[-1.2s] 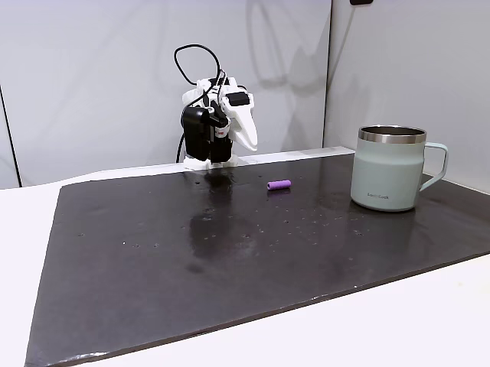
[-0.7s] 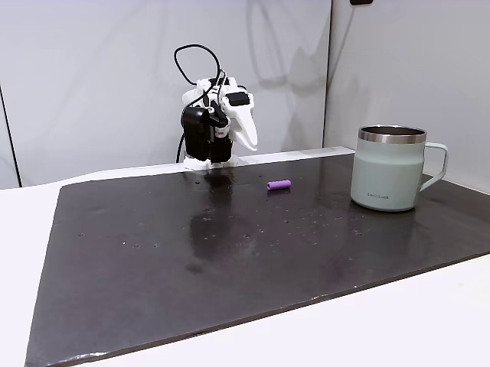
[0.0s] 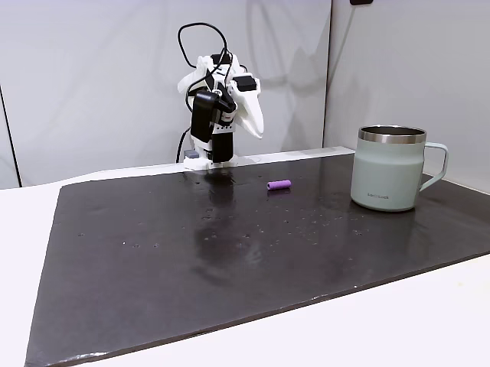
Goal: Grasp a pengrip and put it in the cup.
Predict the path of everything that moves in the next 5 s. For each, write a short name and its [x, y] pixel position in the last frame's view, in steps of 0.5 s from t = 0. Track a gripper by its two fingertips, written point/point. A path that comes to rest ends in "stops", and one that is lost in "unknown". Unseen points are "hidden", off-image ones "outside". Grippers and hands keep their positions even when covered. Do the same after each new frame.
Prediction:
purple pen grip: [279, 185] [279, 185] [279, 185] [279, 185] [279, 185] [279, 185] [278, 184] [276, 168] [290, 122] [300, 85] [317, 71]
white robot gripper: [260, 138]/[262, 134] [272, 122]/[276, 119] [272, 128]/[281, 128] [269, 150]/[278, 158] [271, 165]/[284, 175] [274, 178]/[287, 188] [275, 182]/[284, 189] [276, 168]/[279, 171] [289, 121]/[293, 124] [298, 84]/[303, 85] [314, 70]/[320, 70]

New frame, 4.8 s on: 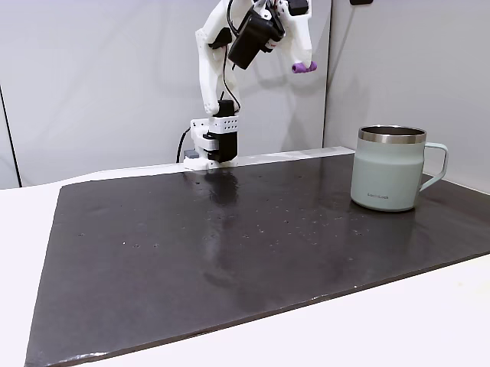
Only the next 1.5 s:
purple pen grip: [305, 67] [335, 76] [377, 90] [382, 95]
white robot gripper: [302, 67]/[308, 67] [332, 75]/[339, 76] [371, 90]/[381, 89] [377, 96]/[387, 94]

